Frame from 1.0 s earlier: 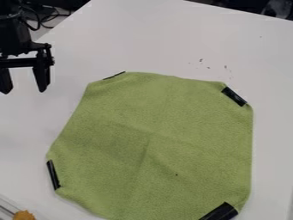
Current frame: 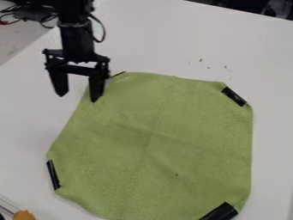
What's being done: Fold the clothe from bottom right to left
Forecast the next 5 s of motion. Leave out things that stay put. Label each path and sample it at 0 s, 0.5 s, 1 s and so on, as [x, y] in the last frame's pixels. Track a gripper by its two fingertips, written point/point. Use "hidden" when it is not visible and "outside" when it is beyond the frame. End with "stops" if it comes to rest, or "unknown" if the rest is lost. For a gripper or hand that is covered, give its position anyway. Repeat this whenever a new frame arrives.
green cloth: [155, 146] [155, 146] [155, 146] [155, 146] [155, 146] [155, 146] [157, 151] [151, 142] [142, 125] [136, 105] [123, 92]
black robot gripper: [61, 96]/[94, 102] [92, 126]/[128, 140] [120, 160]/[159, 181] [150, 195]/[192, 212] [189, 214]/[230, 218] [187, 218]/[224, 218] [195, 218]/[214, 218] [185, 182]/[195, 185] [157, 122]/[166, 127] [118, 72]/[125, 76] [81, 62]/[90, 65]

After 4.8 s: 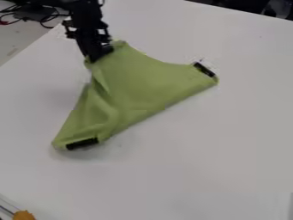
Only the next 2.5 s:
green cloth: [125, 91] [120, 92] [117, 93] stops
black robot gripper: [87, 59]/[93, 62] [74, 67]/[84, 70] [58, 73]/[76, 75] [71, 51]/[93, 59] [111, 64]/[141, 69] [153, 76]/[189, 79]

